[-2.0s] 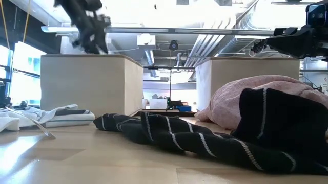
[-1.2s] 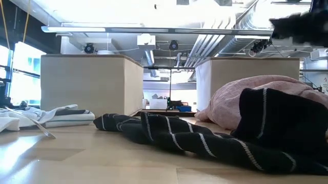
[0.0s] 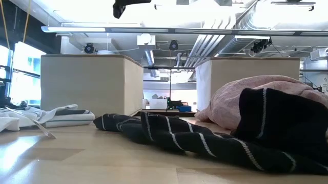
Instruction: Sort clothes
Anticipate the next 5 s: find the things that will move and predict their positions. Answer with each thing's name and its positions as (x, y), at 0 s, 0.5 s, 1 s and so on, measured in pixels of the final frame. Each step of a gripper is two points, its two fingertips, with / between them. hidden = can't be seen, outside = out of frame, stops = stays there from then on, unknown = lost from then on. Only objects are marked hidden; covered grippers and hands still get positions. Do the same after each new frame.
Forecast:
pink garment: (264, 103) (264, 103) (264, 104) (257, 104) (250, 104) (224, 74) (199, 30) (196, 9) (211, 12) (227, 35) (226, 56)
robot's right gripper: outside (240, 38)/(237, 45) (235, 93)/(227, 93) (247, 129)/(244, 127) (215, 100)/(215, 100) (210, 38)/(210, 39) outside outside outside (224, 17)/(224, 17) (230, 61)/(230, 60)

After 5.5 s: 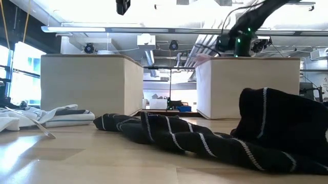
robot's left gripper: outside outside outside (151, 6)/outside (149, 9)/outside (149, 10)/outside (147, 11)/(149, 1) (143, 16)/(145, 6) stops
robot's right gripper: (236, 91)/(237, 91) (246, 106)/(248, 106) (240, 88)/(245, 87) (230, 55)/(235, 56) (211, 25)/(215, 29) outside outside (317, 25)/(309, 41) outside outside outside

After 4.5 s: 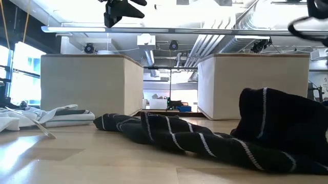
blue plaid garment: hidden hidden (321, 103) (273, 77) (226, 51) (177, 46) (165, 46) (168, 47) (166, 49) (160, 48) (147, 39)
black striped sock: (246, 134) (246, 134) (246, 134) (218, 134) (191, 134) (169, 134) stops
black striped sock: (138, 127) (138, 127) (138, 127) (136, 126) (133, 125) stops
robot's left gripper: (144, 16)/(146, 6) (145, 16)/(147, 7) (145, 18)/(148, 9) (154, 2)/outside outside outside outside outside outside outside outside
robot's right gripper: outside outside outside (241, 52)/(241, 52) outside outside outside outside outside (231, 8)/(234, 15) (234, 35)/(238, 41)

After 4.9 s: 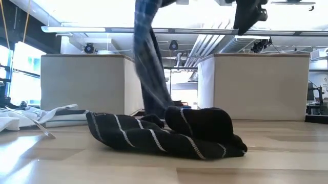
blue plaid garment: (152, 43) (125, 23) (93, 19) (96, 34) (92, 50) (79, 67) (79, 67) (79, 67) (81, 69) (82, 71) (84, 74)
robot's left gripper: outside outside outside (114, 6)/(115, 6) (119, 50)/(120, 50) (110, 86)/(112, 86) (111, 85)/(119, 82) (113, 52)/(119, 48) (94, 68)/(98, 65) (105, 83)/(109, 82) (103, 52)/(107, 50)
robot's right gripper: (236, 31)/(240, 37) (219, 42)/(224, 48) (215, 39)/(220, 46) (214, 38)/(219, 45) (217, 33)/(222, 41) (219, 28)/(225, 37) (219, 28)/(225, 37) (216, 30)/(222, 38) stops

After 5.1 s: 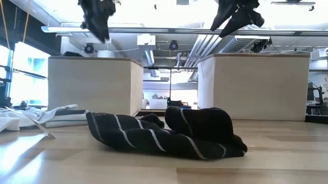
black striped sock: (169, 134) (169, 134) (169, 134) (169, 134) (169, 134) (167, 132) (164, 130) (179, 127) (199, 124) (202, 124) (205, 124)
black striped sock: (131, 124) (131, 124) (131, 124) (131, 124) (131, 124) (131, 124) (131, 124) (132, 124) (132, 123) (132, 123) (133, 108)
robot's left gripper: (105, 42)/(108, 39) outside (126, 19)/(123, 9) (124, 78)/(120, 71) (143, 107)/(135, 102) (122, 137)/(116, 149) (123, 148)/(122, 149) (123, 105)/(123, 105) (158, 111)/(165, 104) (119, 114)/(113, 117) (124, 115)/(123, 116)
robot's right gripper: (213, 31)/(220, 37) (212, 30)/(220, 35) (213, 30)/(220, 35) (215, 31)/(221, 35) (216, 31)/(221, 36) (218, 28)/(222, 33) (219, 26)/(223, 32) stops

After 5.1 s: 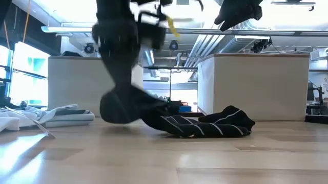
black striped sock: (206, 124) (206, 124) (206, 124) (206, 124) (206, 124) (206, 124) (206, 124) (206, 124) (204, 124) (169, 123) (151, 36)
black striped sock: (133, 105) (127, 29) (95, 39) (86, 56) hidden hidden hidden hidden hidden hidden hidden
robot's left gripper: (127, 98)/(127, 98) (120, 20)/(120, 20) (94, 31)/(94, 31) (87, 49)/(89, 50) (93, 43)/(101, 43) (128, 20)/(131, 16) (157, 35)/(160, 27) (208, 74)/(214, 66) (207, 126)/(213, 129) (179, 123)/(179, 123) (154, 27)/(154, 27)
robot's right gripper: (217, 25)/(222, 30) (214, 21)/(219, 28) (213, 21)/(218, 27) (213, 21)/(218, 28) (213, 21)/(218, 28) (213, 21)/(218, 27) (221, 8)/(225, 17) (222, 6)/(225, 15) (221, 6)/(225, 15) (220, 5)/(224, 14) (219, 4)/(223, 13)

